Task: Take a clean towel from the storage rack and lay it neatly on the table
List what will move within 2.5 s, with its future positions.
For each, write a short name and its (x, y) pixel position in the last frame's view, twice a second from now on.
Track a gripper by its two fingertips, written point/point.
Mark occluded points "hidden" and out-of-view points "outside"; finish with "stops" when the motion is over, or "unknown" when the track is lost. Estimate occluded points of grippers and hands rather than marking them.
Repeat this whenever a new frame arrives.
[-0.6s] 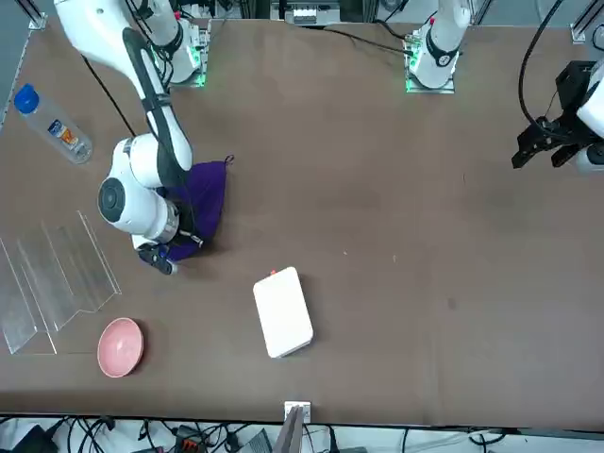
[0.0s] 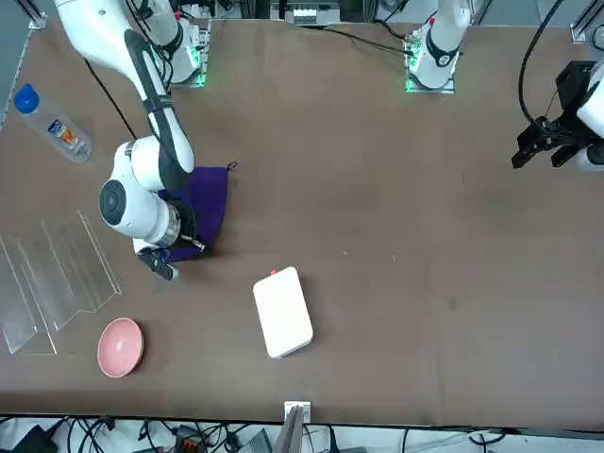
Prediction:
left gripper: (205, 247)/(201, 252) (208, 251)/(204, 256) (214, 253)/(210, 260) (187, 235)/(183, 242) (160, 216)/(156, 224) (132, 198)/(129, 206)

